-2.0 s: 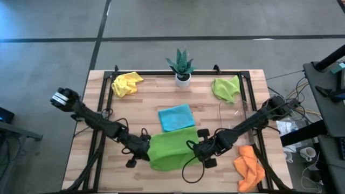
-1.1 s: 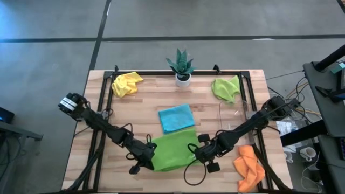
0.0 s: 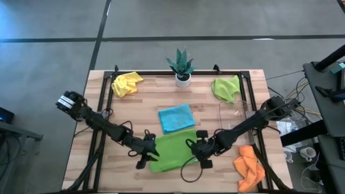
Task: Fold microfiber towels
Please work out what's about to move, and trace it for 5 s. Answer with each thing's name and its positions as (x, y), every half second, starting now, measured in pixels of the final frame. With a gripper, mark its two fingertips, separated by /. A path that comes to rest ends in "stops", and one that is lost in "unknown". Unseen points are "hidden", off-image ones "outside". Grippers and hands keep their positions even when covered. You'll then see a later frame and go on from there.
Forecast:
green microfiber towel: (175, 150) (179, 151) (182, 151) (185, 150) (187, 150) (190, 148) (191, 147) (190, 148) (193, 154) stops
robot's left gripper: (159, 156)/(158, 160) (159, 165)/(157, 168) (167, 162)/(165, 166) (168, 160)/(167, 164) (167, 161)/(165, 165) (167, 161)/(165, 165) (167, 159)/(166, 164) (180, 145)/(180, 149) (180, 161)/(180, 165) (186, 143)/(186, 147) (184, 138)/(185, 142)
robot's right gripper: (197, 154)/(196, 150) (205, 157)/(205, 153) (197, 146)/(199, 141) (198, 139)/(202, 135) (199, 141)/(202, 138) (211, 131)/(211, 131) (199, 134)/(199, 134) (195, 137)/(195, 137) (204, 136)/(204, 136) (205, 137)/(205, 137) (202, 137)/(202, 137)

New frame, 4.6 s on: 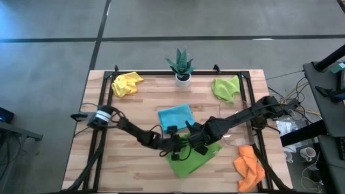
green microfiber towel: (192, 154) (191, 153) (189, 153) (185, 156) (184, 156) (184, 156) (184, 157) (184, 157) (185, 156) (187, 154) (188, 152)
robot's left gripper: (186, 140)/(186, 144) (181, 137)/(182, 141) (158, 134)/(159, 138) (153, 133)/(154, 137) (152, 134)/(154, 137) (153, 134)/(154, 138) (153, 134)/(154, 138) (153, 139)/(153, 143) (152, 142)/(153, 146) stops
robot's right gripper: (205, 136)/(205, 136) (201, 136)/(201, 136) (199, 136)/(199, 136) (187, 145)/(187, 145) (182, 152)/(182, 152) (177, 155)/(177, 155) (172, 162)/(174, 158) (171, 158)/(174, 153) (172, 163)/(175, 158) (170, 163)/(172, 159) (182, 158)/(183, 153)

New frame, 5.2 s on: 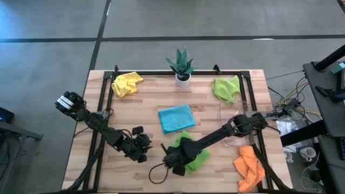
green microfiber towel: (189, 152) (189, 151) (189, 151) (189, 152) (186, 153) (183, 154) (181, 155) (181, 155) stops
robot's left gripper: (152, 142)/(152, 146) (151, 142)/(152, 146) (151, 142)/(152, 146) (152, 141)/(152, 145) (152, 141)/(153, 145) (152, 141)/(153, 145) (152, 141)/(153, 145) (155, 140)/(156, 144) (166, 146)/(166, 150) (166, 149)/(167, 153) (169, 144)/(169, 148)
robot's right gripper: (180, 161)/(181, 155) (178, 158)/(180, 151) (178, 155)/(179, 151) (181, 153)/(181, 153) (175, 157)/(175, 157) (173, 159)/(173, 159) (169, 164)/(169, 164) (168, 162)/(170, 156) (177, 160)/(178, 154) (183, 162)/(183, 157) (183, 157)/(182, 153)

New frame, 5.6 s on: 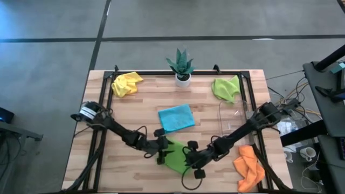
green microfiber towel: (178, 156) (174, 151) (172, 151) (173, 151) (174, 151) (175, 149) (178, 144) (182, 139) (179, 124) (175, 117) (174, 116)
robot's left gripper: (174, 145)/(174, 151) (164, 149)/(165, 156) (164, 137)/(166, 143) (160, 131)/(161, 140) (161, 134)/(162, 143) (161, 132)/(162, 141) (159, 143)/(160, 144) (172, 140)/(172, 140) (167, 118)/(167, 118) (160, 108)/(160, 108) (162, 107)/(162, 108)
robot's right gripper: (185, 164)/(184, 162) (186, 150)/(185, 148) (185, 145)/(185, 141) (185, 144)/(186, 136) (188, 146)/(189, 140) (189, 143)/(189, 141) (189, 141)/(189, 141) (198, 128)/(198, 128) (191, 112)/(191, 112) (185, 107)/(185, 107) (186, 109)/(186, 108)

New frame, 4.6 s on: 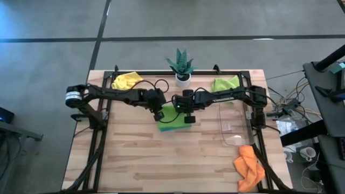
robot's left gripper: (161, 107)/(161, 107) (163, 108)/(163, 109) (153, 112)/(155, 117) (157, 130)/(158, 135) (163, 135)/(163, 141) (165, 120)/(167, 125) (167, 120)/(169, 126) (166, 133)/(166, 138) (161, 113)/(163, 119) (163, 125)/(164, 130) (159, 114)/(160, 120)
robot's right gripper: (185, 108)/(185, 108) (186, 109)/(186, 108) (190, 116)/(190, 111) (179, 136)/(178, 131) (175, 126)/(175, 122) (177, 128)/(176, 124) (177, 130)/(177, 127) (179, 132)/(178, 129) (182, 120)/(181, 117) (187, 125)/(187, 121) (184, 115)/(184, 111)

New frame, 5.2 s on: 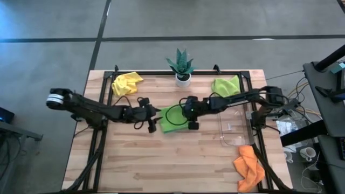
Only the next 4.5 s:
yellow microfiber towel: (126, 84) (126, 84) (126, 84) (126, 84) (126, 84) (126, 84) (129, 88) (146, 122) (145, 146) (149, 144)
robot's left gripper: (161, 110)/(163, 116) (161, 109)/(163, 114) (160, 109)/(162, 114) (161, 108)/(163, 114) (135, 91)/(140, 94) (127, 88)/(131, 91) (130, 94)/(130, 94) (138, 127)/(138, 127) (136, 133)/(136, 133) (140, 135)/(140, 135)
robot's right gripper: (185, 117)/(185, 114) (186, 117)/(186, 113) (182, 104)/(182, 103) (184, 100)/(184, 100) (182, 112)/(182, 112) (183, 117)/(183, 117) (183, 119)/(183, 119) (177, 129)/(177, 129) (164, 137)/(164, 136) (163, 144)/(162, 137)

